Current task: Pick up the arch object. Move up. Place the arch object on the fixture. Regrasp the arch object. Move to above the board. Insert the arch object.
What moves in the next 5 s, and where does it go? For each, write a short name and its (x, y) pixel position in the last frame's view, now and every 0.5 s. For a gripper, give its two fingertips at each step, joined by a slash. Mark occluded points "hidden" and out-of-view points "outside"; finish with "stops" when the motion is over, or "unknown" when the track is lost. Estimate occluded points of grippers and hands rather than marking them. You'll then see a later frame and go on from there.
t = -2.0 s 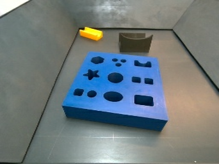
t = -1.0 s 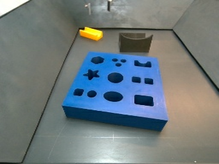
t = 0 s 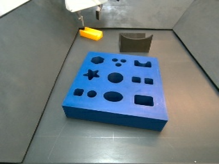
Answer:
yellow arch block: (91, 34) (91, 34) (91, 34) (91, 34) (91, 34) (92, 34) (93, 33) (94, 33) (95, 32) (96, 30) (95, 23)
gripper: (98, 20)/(84, 25) (96, 24)/(83, 29) (94, 26)/(82, 31) (95, 27)/(82, 32) (99, 27)/(87, 33) (103, 29)/(91, 35) (102, 31)/(91, 37) (99, 32)/(94, 35) (98, 31)/(93, 34) (99, 29)/(94, 32) (99, 22)/(93, 25)

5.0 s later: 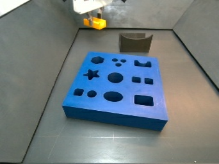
yellow arch block: (95, 23) (95, 17) (95, 11) (95, 6) (98, 5) (101, 5) (107, 9) (114, 15) (124, 8) (131, 3) (133, 5)
gripper: (99, 22)/(93, 25) (99, 17)/(94, 19) (99, 11)/(93, 13) (99, 4)/(93, 6) outside (105, 4)/(97, 6) (113, 12)/(103, 13) (120, 15)/(110, 16) (132, 6)/(121, 7) (137, 4)/(126, 5) (140, 4)/(129, 5)

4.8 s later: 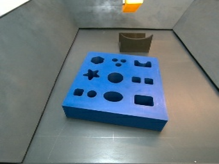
yellow arch block: (132, 3) (134, 8) (136, 12) (135, 25) (135, 35) (134, 38) stops
gripper: (139, 4)/(128, 5) (143, 4)/(132, 5) (142, 12)/(132, 12) (140, 27)/(131, 26) (140, 37)/(131, 37) (148, 34)/(127, 34) (151, 22)/(129, 22) (154, 10)/(131, 9) (158, 2)/outside (157, 2)/outside (155, 1)/outside

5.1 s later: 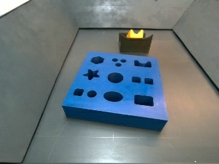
yellow arch block: (134, 38) (134, 38) (134, 38) (134, 38) (134, 38) (134, 38) (135, 38) (135, 38) (140, 26) (146, 14) (151, 3)
gripper: (155, 1)/outside outside outside outside (147, 13)/(125, 12) (146, 24)/(125, 24) (144, 33)/(125, 33) (140, 36)/(131, 36) (149, 24)/(140, 24) (158, 7)/(147, 6) outside

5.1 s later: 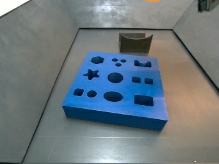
yellow arch block: (152, 0) hidden hidden hidden (111, 3) (120, 7) (129, 12) (137, 24) (142, 35) (148, 39) (152, 42)
gripper: outside outside outside outside outside outside (141, 1)/outside (145, 19)/(130, 18) (150, 31)/(136, 30) (156, 36)/(142, 35) (158, 42)/(145, 41)

